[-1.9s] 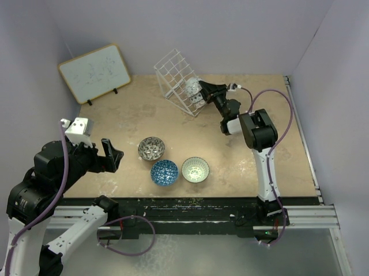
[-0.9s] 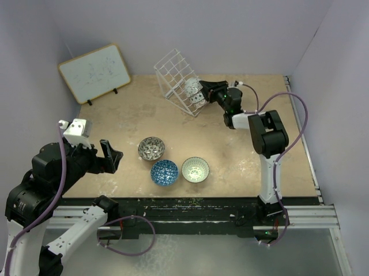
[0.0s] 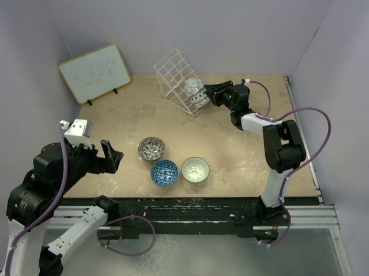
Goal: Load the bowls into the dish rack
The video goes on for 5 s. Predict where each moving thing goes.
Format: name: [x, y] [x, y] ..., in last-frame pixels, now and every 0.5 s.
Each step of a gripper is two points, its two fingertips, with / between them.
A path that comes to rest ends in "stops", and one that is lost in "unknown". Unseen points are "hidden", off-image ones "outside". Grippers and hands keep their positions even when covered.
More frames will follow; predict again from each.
pale green patterned bowl: [195, 170] [195, 170] [195, 170] [195, 170] hidden hidden [194, 155] [181, 101] [182, 69] [188, 62] [192, 69]
robot's left gripper: [98, 150]/[122, 153] [98, 150]/[122, 153] [96, 147]/[120, 150] [95, 148]/[119, 151] [95, 149]/[119, 151] [95, 149]/[119, 152] [95, 149]/[119, 152] [91, 146]/[115, 149] [90, 147]/[114, 150] [90, 147]/[114, 150] [89, 150]/[114, 153]
robot's right gripper: [205, 86]/[206, 91] [208, 95]/[214, 99] [189, 149]/[200, 148] [185, 177]/[195, 172] [183, 183]/[190, 177] [191, 176]/[191, 176] [181, 161]/[181, 161] [178, 101]/[178, 101] [184, 67]/[184, 67] [192, 60]/[192, 60] [195, 66]/[195, 66]

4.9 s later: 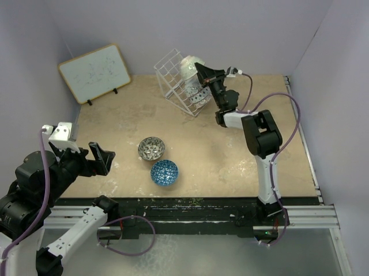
pale green patterned bowl: [192, 67] [190, 75] [189, 76] [189, 78] stops
robot's right gripper: [195, 64]/[195, 64] [193, 71]/[193, 71] [192, 72]/[192, 72] [193, 74]/[192, 74] [193, 74]/[192, 76] [194, 74]/[193, 77] [195, 77]/[195, 81] [198, 80]/[198, 85] [202, 78]/[203, 83] [204, 86]/[208, 92] [165, 137]/[178, 133]

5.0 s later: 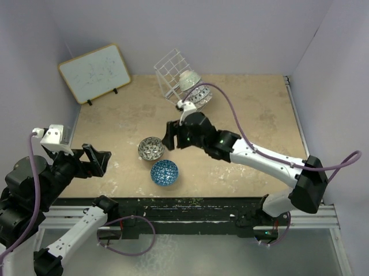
blue bowl with red-and-white outside: [164, 172] [164, 172] [167, 169] [171, 163] [175, 158] [178, 113] [178, 79] [185, 62] [191, 63] [188, 68] [185, 70]
robot's left gripper: [85, 150]/[110, 152] [74, 148]/[100, 150] [68, 152]/[95, 153] [68, 152]/[95, 153] [68, 152]/[95, 153] [66, 152]/[93, 153] [60, 154]/[87, 154] [58, 155]/[85, 155] stops
robot's right gripper: [163, 141]/[177, 136] [153, 190]/[164, 179] [154, 186]/[159, 182] [160, 180]/[160, 180] [161, 167]/[161, 167] [173, 111]/[173, 111] [178, 70]/[178, 70] [189, 56]/[189, 56] [196, 58]/[196, 58] [191, 65]/[191, 65] [189, 66]/[189, 66]

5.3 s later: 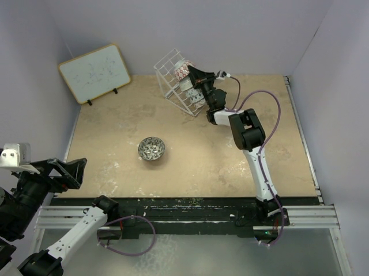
robot's right gripper: [188, 67]/[188, 67] [188, 66]/[188, 67] [187, 64]/[187, 68] [187, 65]/[187, 70] [189, 67]/[190, 72] [193, 71]/[194, 77] [197, 74]/[200, 80] [149, 122]/[162, 119] [140, 169]/[148, 158] [145, 165]/[149, 159] [147, 164]/[151, 157]

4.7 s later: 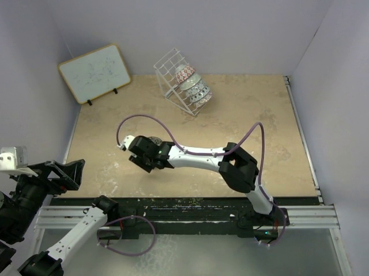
black floral bowl with pink outside: [152, 148] [153, 148] [155, 147] [155, 137] [155, 122] [156, 97] [172, 58] [182, 55] [186, 54] [182, 58] [180, 62]
robot's left gripper: [55, 160]/[82, 160] [55, 160]/[82, 159] [55, 160]/[82, 159] [56, 160]/[83, 159] [55, 160]/[82, 159] [51, 160]/[78, 159] [45, 160]/[72, 160] [43, 161]/[71, 160] [41, 163]/[68, 161] [38, 163]/[66, 162] [36, 165]/[64, 164]
robot's right gripper: [145, 165]/[149, 159] [147, 162]/[150, 157] [148, 158]/[149, 156] [149, 151]/[149, 151] [152, 132]/[152, 132] [157, 89]/[157, 89] [176, 53]/[176, 53] [187, 51]/[187, 51] [192, 51]/[192, 51] [187, 55]/[187, 55] [185, 61]/[185, 61]

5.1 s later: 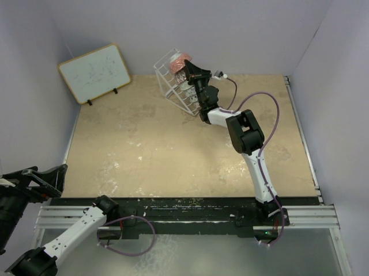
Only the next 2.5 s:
robot's left gripper: [37, 166]/[64, 164] [37, 166]/[64, 164] [37, 166]/[64, 164] [37, 166]/[64, 164] [37, 166]/[64, 164] [60, 159]/[86, 157]
robot's right gripper: [185, 61]/[185, 61] [184, 64]/[184, 64] [185, 62]/[184, 65] [187, 63]/[187, 68] [191, 67]/[191, 72] [196, 71]/[197, 76]

